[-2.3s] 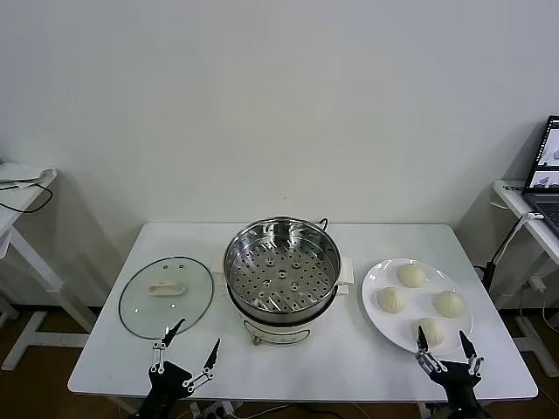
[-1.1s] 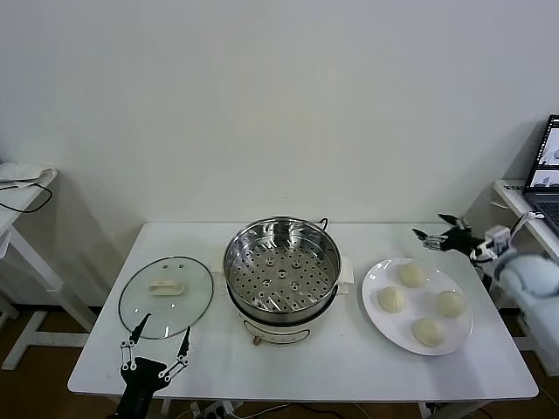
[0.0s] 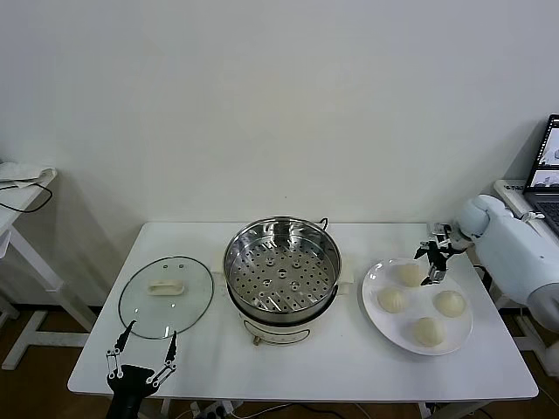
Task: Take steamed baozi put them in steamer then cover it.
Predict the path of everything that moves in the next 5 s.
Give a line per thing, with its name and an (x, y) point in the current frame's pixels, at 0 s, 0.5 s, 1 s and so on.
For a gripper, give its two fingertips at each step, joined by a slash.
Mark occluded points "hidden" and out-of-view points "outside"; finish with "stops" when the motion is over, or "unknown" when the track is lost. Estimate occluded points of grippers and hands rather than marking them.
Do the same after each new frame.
white baozi: (411, 275) (411, 274) (409, 264) (367, 254) (325, 244) (290, 239) (284, 246) stops
robot's left gripper: (132, 321)/(175, 332) (129, 322)/(173, 332) (129, 319)/(173, 329) (129, 318)/(173, 328) (128, 318)/(172, 328) (126, 317)/(171, 328) (124, 317)/(169, 327) (122, 316)/(167, 325) (124, 314)/(170, 323) (124, 316)/(170, 325) (127, 318)/(172, 328)
robot's right gripper: (419, 260)/(424, 287) (414, 264)/(419, 287) (406, 240)/(415, 262) (343, 198)/(365, 216) (292, 222)/(319, 229) (279, 239)/(306, 242) (274, 246)/(303, 249) (286, 221)/(317, 230) (370, 217)/(389, 244) (401, 264)/(413, 292) (399, 281)/(406, 310)

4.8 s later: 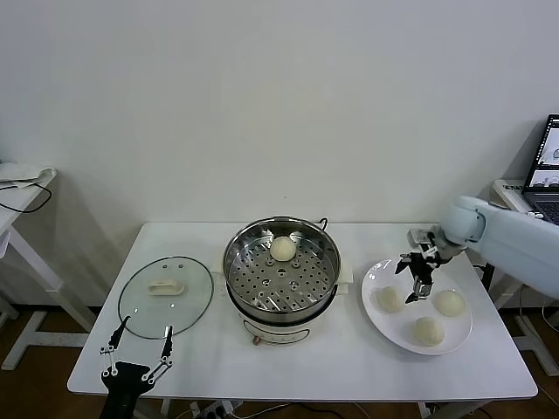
white baozi: (391, 299) (391, 299) (386, 286) (374, 254) (334, 242) (285, 249) (257, 264) (252, 269) stops
robot's right gripper: (401, 276)/(409, 305) (394, 284)/(400, 312) (393, 286)/(397, 307) (381, 243)/(388, 265) (320, 224)/(331, 247) (277, 243)/(286, 265) (257, 255)/(264, 276) (252, 254)/(262, 282) (298, 230)/(312, 259) (396, 254)/(412, 284) (421, 301)/(437, 332)

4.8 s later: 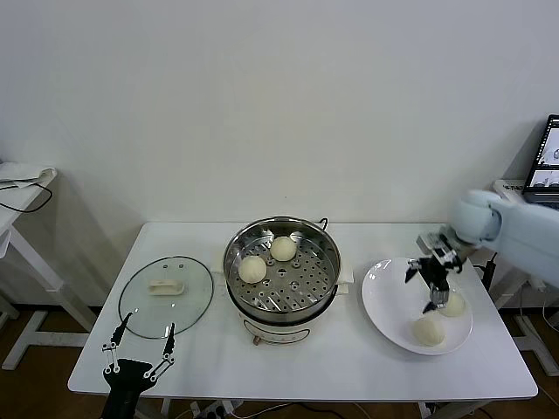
white baozi: (428, 331) (428, 331) (427, 329) (418, 307) (382, 234) (318, 239) (286, 278) (281, 293) (278, 298) stops
robot's left gripper: (128, 314)/(173, 324) (126, 316)/(171, 326) (125, 315)/(170, 325) (125, 312)/(170, 322) (124, 309)/(170, 318) (122, 306)/(169, 316) stops
robot's right gripper: (416, 288)/(432, 319) (424, 311)/(440, 342) (425, 317)/(438, 344) (415, 294)/(429, 319) (365, 219)/(388, 240) (303, 240)/(333, 249) (276, 280)/(305, 280) (271, 294)/(299, 290) (267, 299)/(301, 292) (304, 243)/(339, 252) (423, 235)/(442, 264)

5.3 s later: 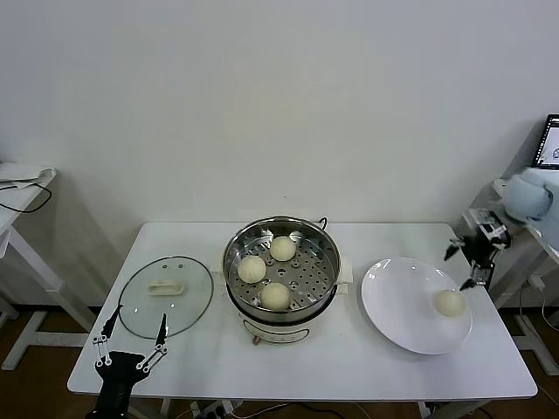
white baozi: (449, 303) (449, 302) (448, 302) (435, 277) (407, 246) (348, 242) (318, 255) (312, 264) (312, 270) (313, 275) (313, 275)
robot's left gripper: (118, 306)/(165, 315) (114, 309)/(162, 317) (114, 309)/(161, 317) (116, 307)/(163, 316) (118, 303)/(165, 312) (116, 302)/(163, 310) (112, 301)/(160, 310) (113, 302)/(161, 310) (113, 303)/(160, 311) (113, 298)/(161, 307) (116, 291)/(162, 301)
robot's right gripper: (454, 264)/(467, 293) (454, 285)/(462, 314) (451, 290)/(457, 315) (447, 279)/(453, 302) (403, 228)/(414, 251) (342, 230)/(354, 253) (317, 246)/(328, 267) (314, 259)/(324, 280) (309, 257)/(323, 284) (307, 233)/(320, 263) (337, 147)/(318, 178)

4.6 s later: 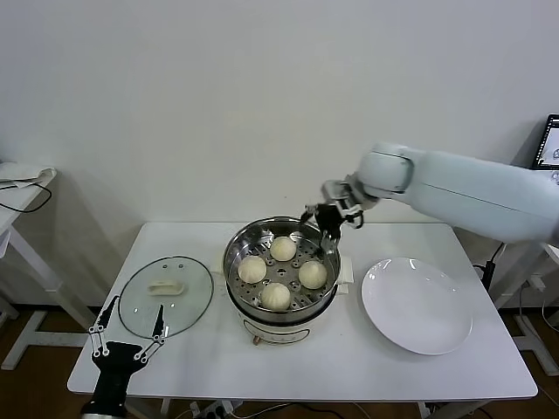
glass lid with white handle: (166, 297) (166, 297) (166, 297) (166, 297) (166, 297) (166, 297) (166, 297) (166, 297) (166, 297) (166, 297) (150, 286)
robot's left gripper: (114, 297)/(161, 306) (116, 289)/(162, 299) (127, 284)/(161, 300) (153, 290)/(165, 308) (159, 278)/(165, 296) (160, 272)/(165, 290) (160, 265)/(166, 284) (165, 261)/(171, 281) (165, 265)/(169, 277) (168, 271)/(169, 274) (154, 261)/(156, 264)
robot's right gripper: (305, 218)/(315, 250) (359, 143)/(333, 169) (430, 203)/(396, 207) (442, 261)/(408, 258) (444, 274)/(410, 269) (444, 279)/(410, 274) (443, 279)/(409, 274) (443, 280)/(409, 274) (441, 279)/(407, 273) (439, 279)/(405, 273) (436, 280)/(402, 274)

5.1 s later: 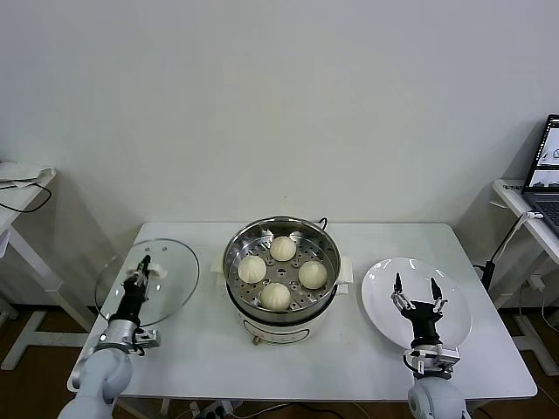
glass lid with white handle: (147, 283) (156, 241) (211, 247) (265, 254) (285, 257) (283, 260) stops
robot's left gripper: (149, 255)/(151, 257) (152, 211)/(154, 214) (235, 203)/(237, 207) (284, 217)/(285, 221) (286, 221)/(286, 225) (286, 224)/(287, 228) (285, 228)/(285, 232) (286, 230)/(286, 233) (285, 229)/(285, 239) (280, 227)/(281, 247) (257, 225)/(266, 253)
robot's right gripper: (436, 279)/(402, 274) (438, 275)/(404, 269) (442, 274)/(409, 267) (442, 273)/(409, 266) (438, 275)/(406, 267) (439, 275)/(407, 268) (439, 275)/(406, 268) (439, 275)/(406, 268) (438, 275)/(405, 267) (437, 272)/(405, 265) (439, 268)/(405, 262)

